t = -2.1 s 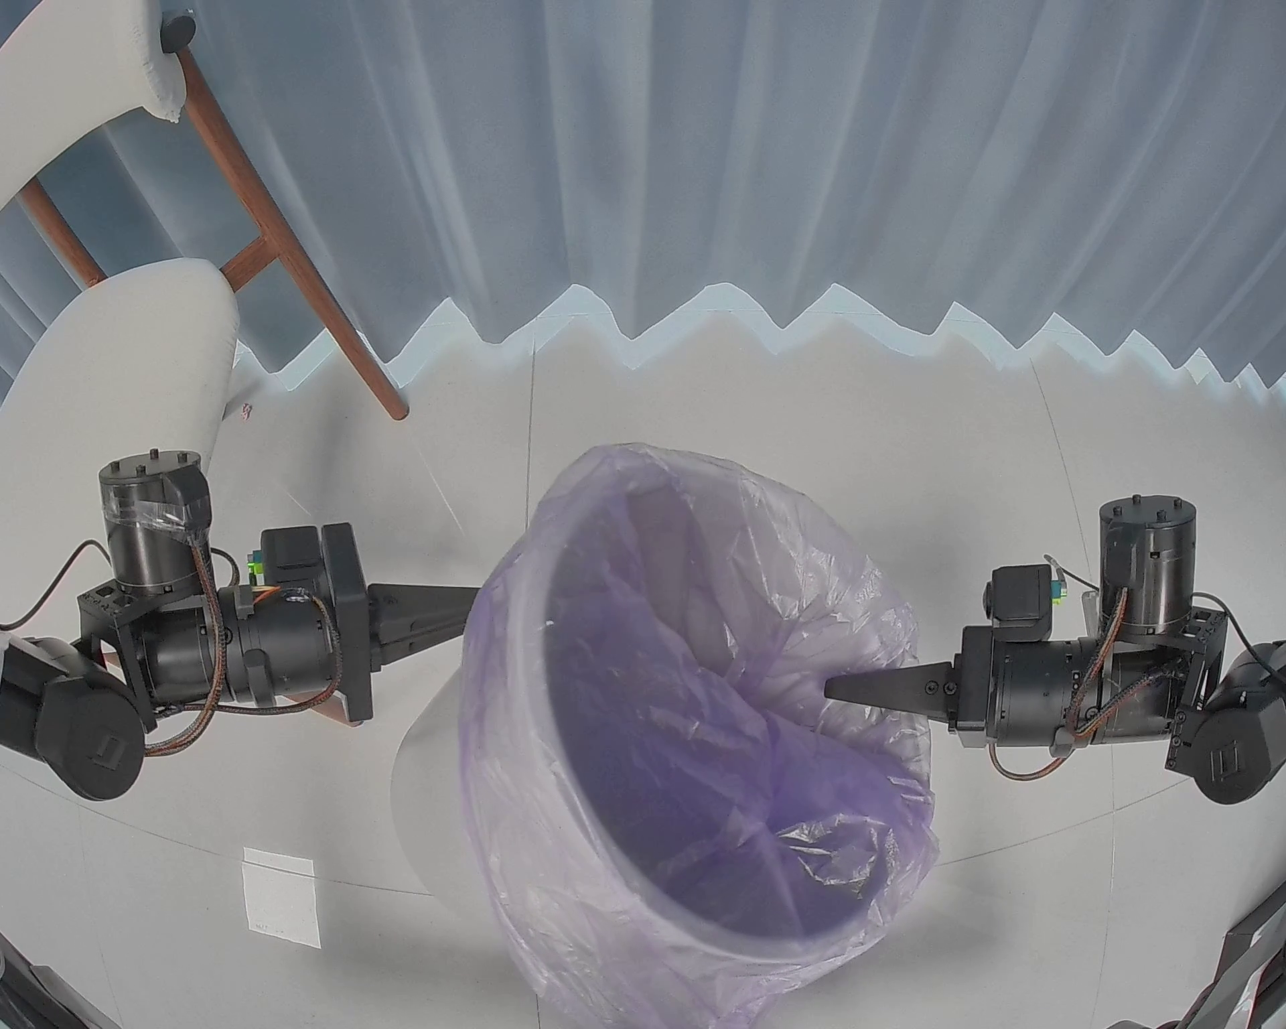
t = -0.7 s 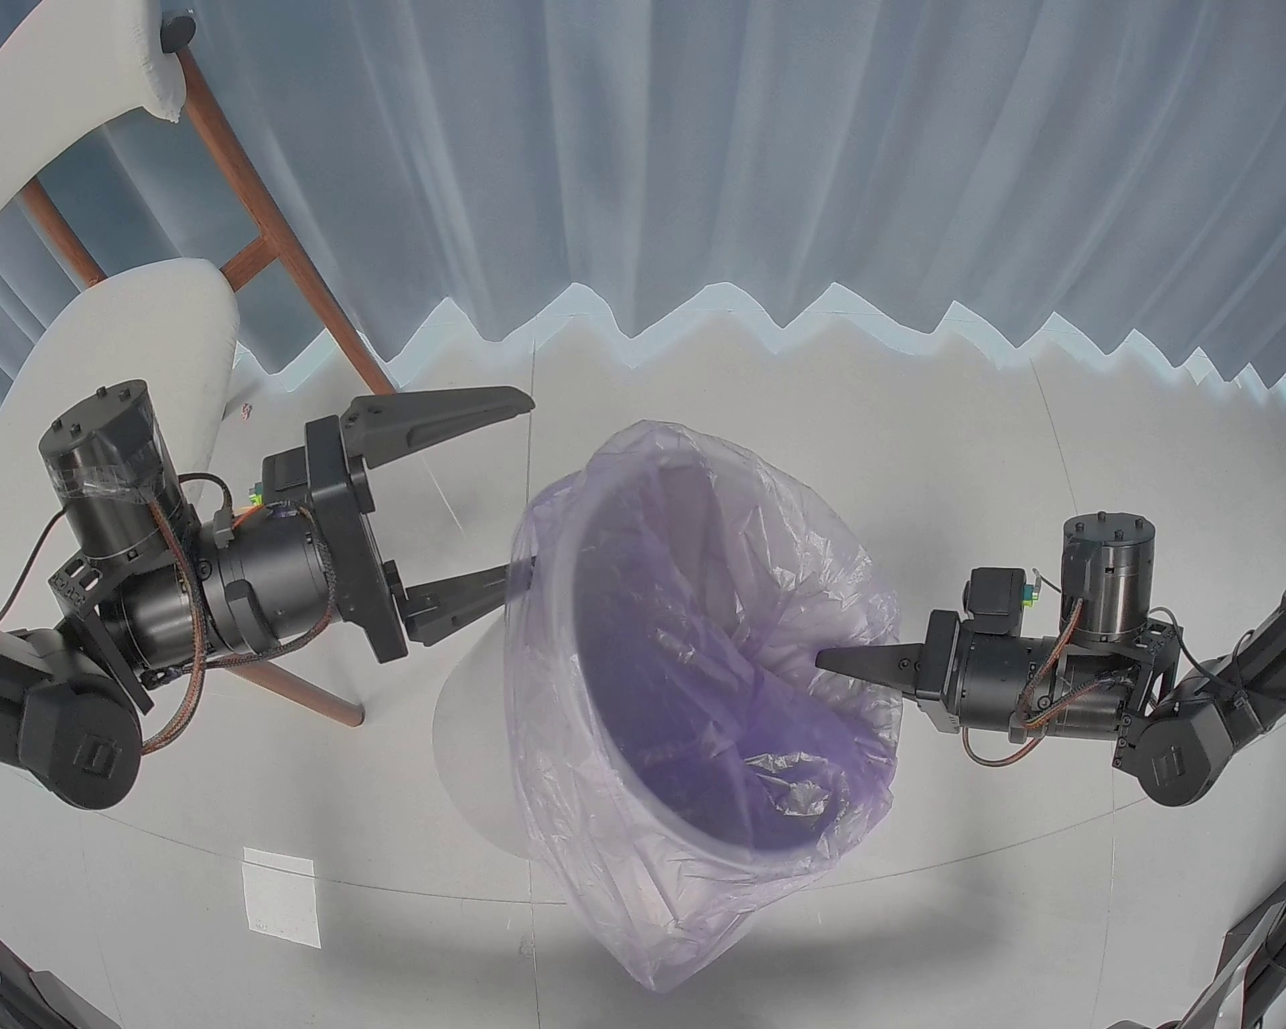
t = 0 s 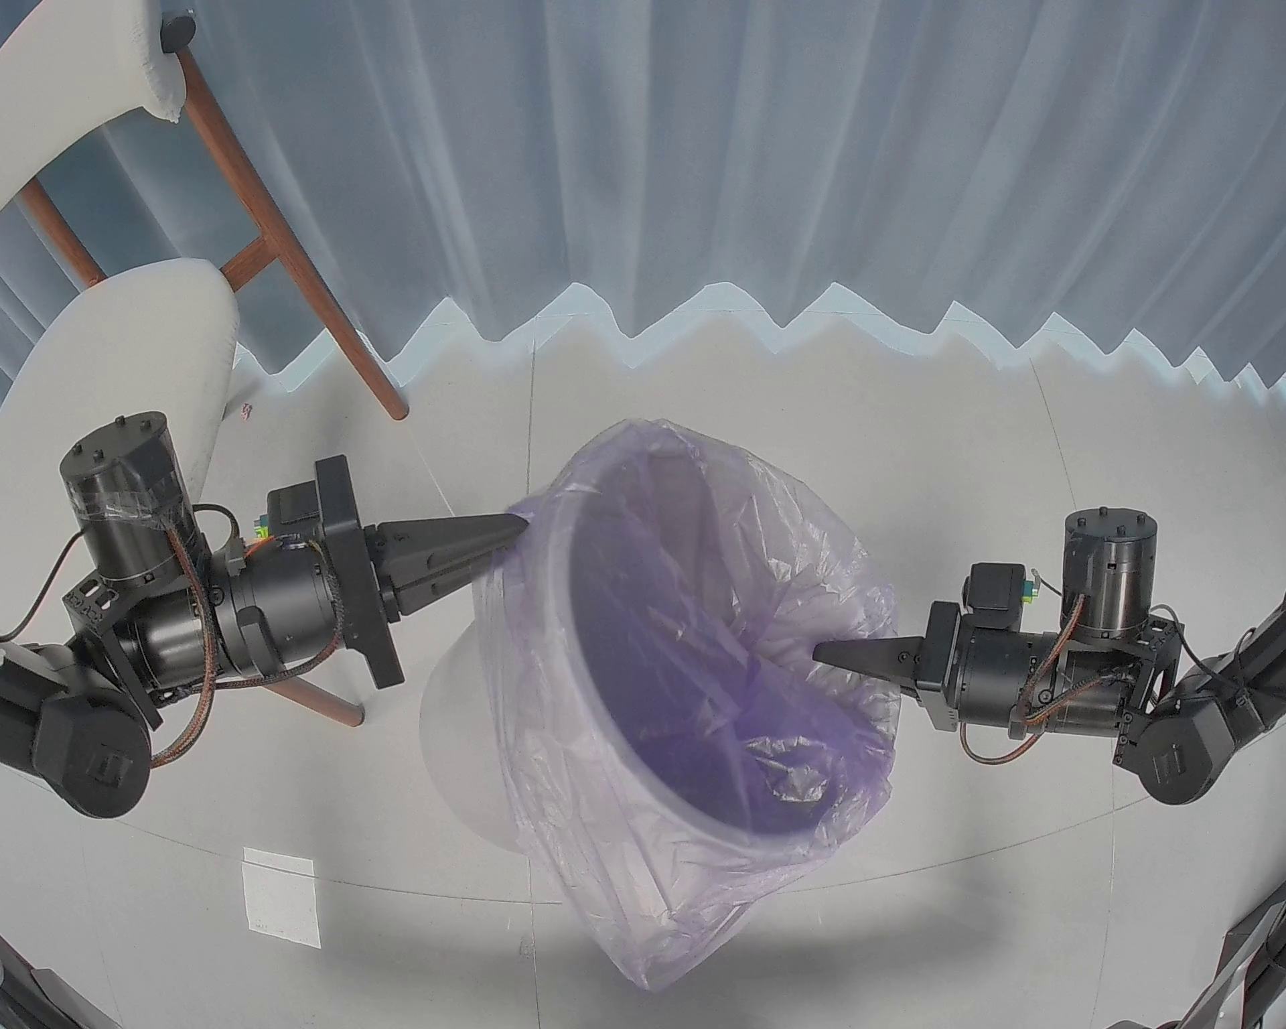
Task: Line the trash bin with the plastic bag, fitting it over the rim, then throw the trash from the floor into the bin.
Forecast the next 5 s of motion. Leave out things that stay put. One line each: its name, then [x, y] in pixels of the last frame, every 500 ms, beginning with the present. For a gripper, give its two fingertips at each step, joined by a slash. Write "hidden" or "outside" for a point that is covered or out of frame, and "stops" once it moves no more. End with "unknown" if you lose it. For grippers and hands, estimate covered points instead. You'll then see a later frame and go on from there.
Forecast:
white round trash bin: [661, 663] [655, 621] [645, 614] [635, 607] [627, 602] [626, 610] [625, 618] [625, 621] [625, 623] [614, 620] [611, 619]
purple plastic bag: [685, 691] [669, 669] [654, 655] [639, 641] [628, 630] [631, 635] [634, 639] [635, 641] [630, 638] [619, 632] [620, 630]
robot's left gripper: [523, 535]/[523, 527] [480, 543]/[479, 536] [442, 583]/[428, 451] [295, 594]/[266, 472] [222, 605]/[175, 483] [231, 600]/[179, 477] [317, 627]/[337, 540] [319, 648]/[343, 562] [282, 646]/[301, 559] stops
robot's right gripper: [822, 657]/[827, 663] [825, 617]/[829, 626] [833, 613]/[838, 621] [792, 615]/[801, 622] [736, 619]/[753, 628] [702, 630]/[785, 670] [740, 689]/[819, 729] [754, 771]/[833, 776] [720, 762]/[802, 764] [738, 765]/[823, 774] [742, 756]/[830, 786]

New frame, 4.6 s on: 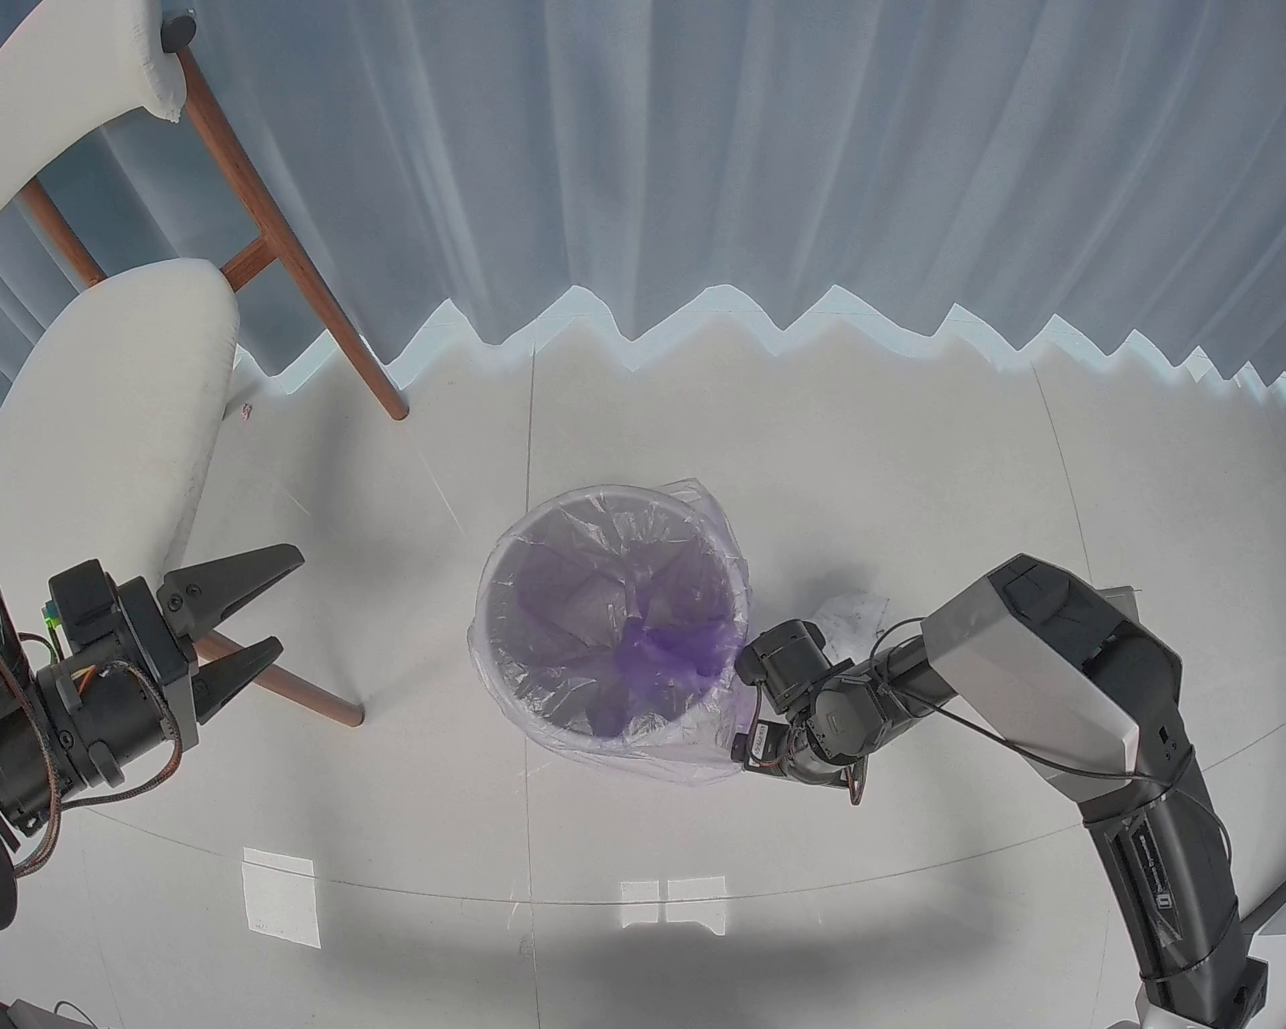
white round trash bin: [611, 619] [611, 619] [611, 619] [611, 619] [621, 619] [664, 635] [658, 703] [575, 677] [548, 664] stops
purple plastic bag: [617, 631] [620, 629] [623, 629] [623, 629] [631, 629] [667, 646] [663, 705] [579, 680] [562, 671] stops
robot's left gripper: [277, 642]/[293, 558] [284, 643]/[298, 560] [429, 745]/[478, 641] [582, 744]/[629, 638] [607, 764]/[657, 671] [608, 738]/[618, 729] [534, 683]/[547, 686] [445, 597]/[506, 619] [401, 578]/[495, 597] [291, 515]/[391, 503] [111, 450]/[185, 405]
robot's right gripper: [743, 760]/[827, 774] [747, 761]/[836, 795] [897, 624]/[965, 697] [1067, 585]/[1107, 676] [1116, 573]/[1147, 669] [1117, 582]/[1148, 677] [1109, 596]/[1141, 689] [1066, 632]/[1108, 714] [943, 728]/[1011, 782] [802, 740]/[886, 760] [689, 724]/[777, 725]

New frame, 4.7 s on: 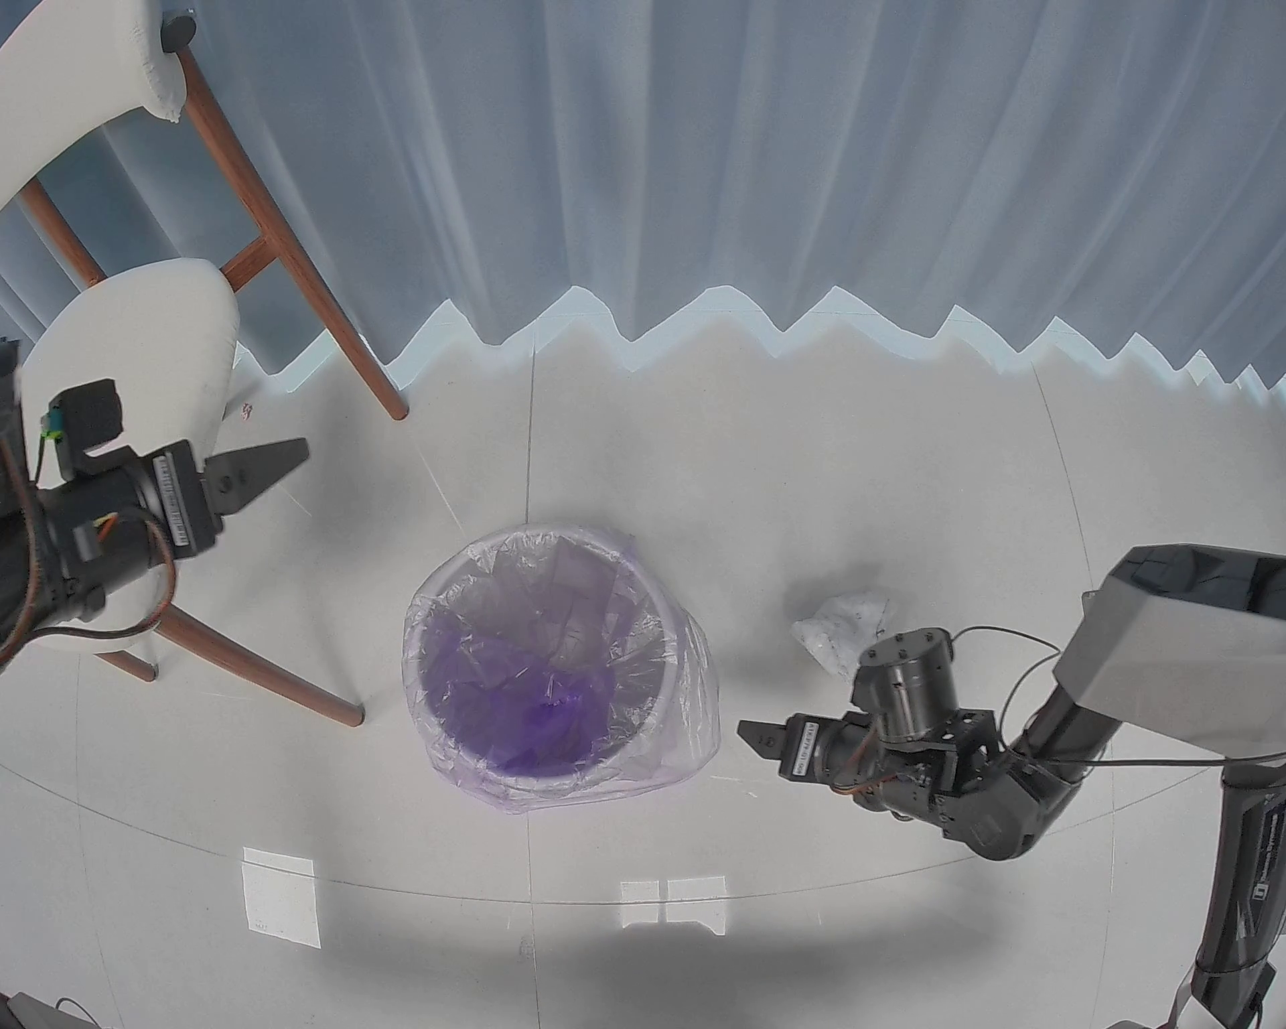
white round trash bin: [543, 661] [543, 661] [543, 661] [543, 661] [543, 661] [543, 661] [543, 661] [543, 661] [568, 597] [578, 539] [595, 514]
purple plastic bag: [559, 669] [558, 669] [557, 668] [557, 667] [559, 667] [561, 667] [561, 667] [561, 667] [581, 614] [593, 559] [607, 531]
robot's left gripper: [211, 477]/[302, 449] [59, 449]/[124, 398] outside/[49, 414] outside/[31, 445] outside/[20, 534] outside/[24, 580] outside/[8, 589] outside/[6, 638] outside/[5, 652] stops
robot's right gripper: [748, 729]/[834, 740] [672, 753]/[759, 743] [687, 776]/[774, 766] [699, 740]/[788, 762] [775, 702]/[871, 728] [805, 673]/[902, 662] [687, 653]/[790, 692] [631, 697]/[695, 726] [675, 613]/[689, 621] [694, 534]/[706, 543] [701, 544]/[719, 556]

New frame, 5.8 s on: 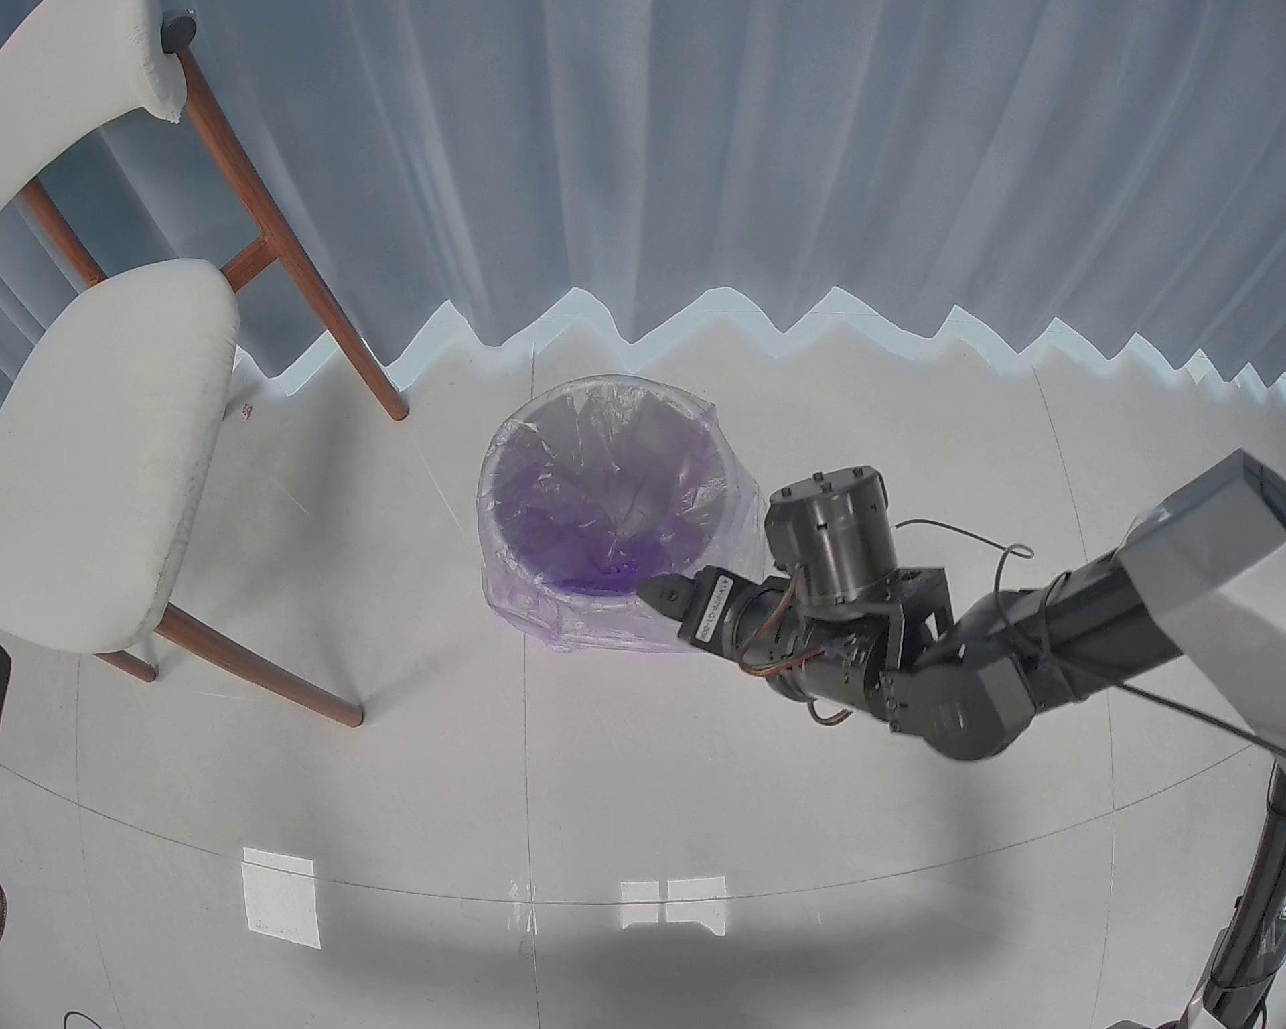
robot's left gripper: outside outside outside/[8, 636] outside/[11, 635] outside/[4, 630] outside stops
robot's right gripper: [647, 593]/[745, 632] [530, 677]/[626, 678] [540, 624]/[567, 623] [587, 677]/[592, 677] [642, 781]/[646, 781] [675, 790]/[680, 790] [736, 757]/[741, 756] [760, 673]/[765, 673] [877, 656]/[903, 655] [868, 684]/[943, 685] [825, 651]/[899, 656]

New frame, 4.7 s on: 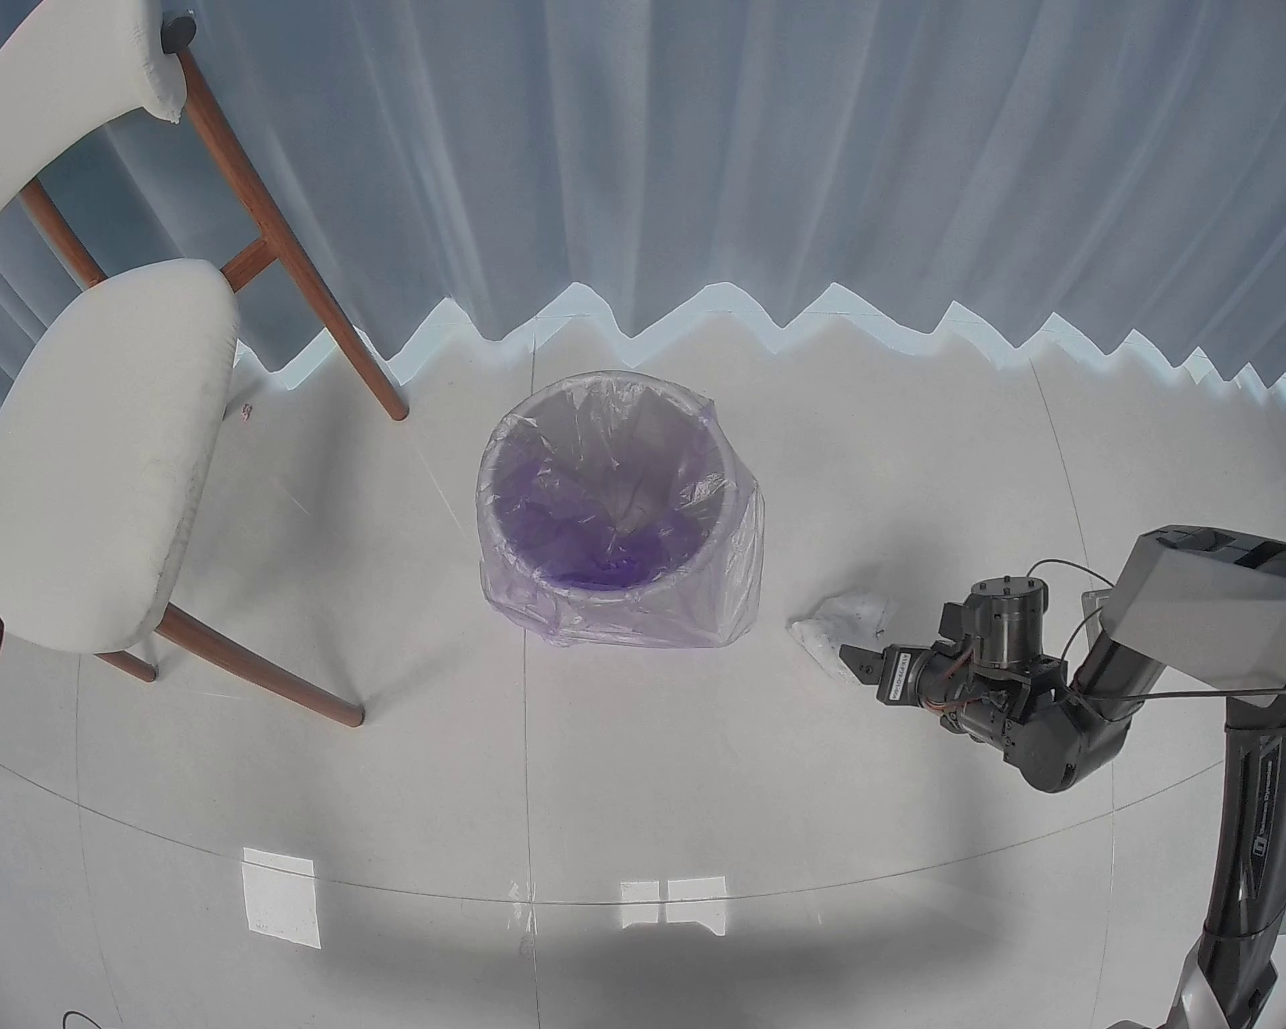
purple plastic bag: [617, 514] [617, 514] [617, 514] [617, 514] [617, 514] [617, 514] [619, 507] [623, 488] stops
crumpled white tissue: [842, 635] [843, 632] [845, 627] [848, 588] [810, 456] [669, 365] [604, 419] [581, 519] stops
robot's left gripper: outside outside outside/[9, 618] outside/[13, 610] outside/[28, 580] outside/[38, 563] outside/[40, 567] outside/[31, 559] outside/[36, 620] [37, 794]/[112, 843] [49, 849]/[139, 897]
robot's right gripper: [847, 654]/[922, 659] [812, 661]/[884, 664] [820, 637]/[860, 639] [866, 617]/[874, 618] [841, 444]/[851, 446] [678, 377]/[691, 375] [592, 413]/[682, 398] [660, 379]/[765, 368] [1017, 411]/[1097, 414] [1203, 665]/[1263, 635] [1202, 858]/[1269, 818]

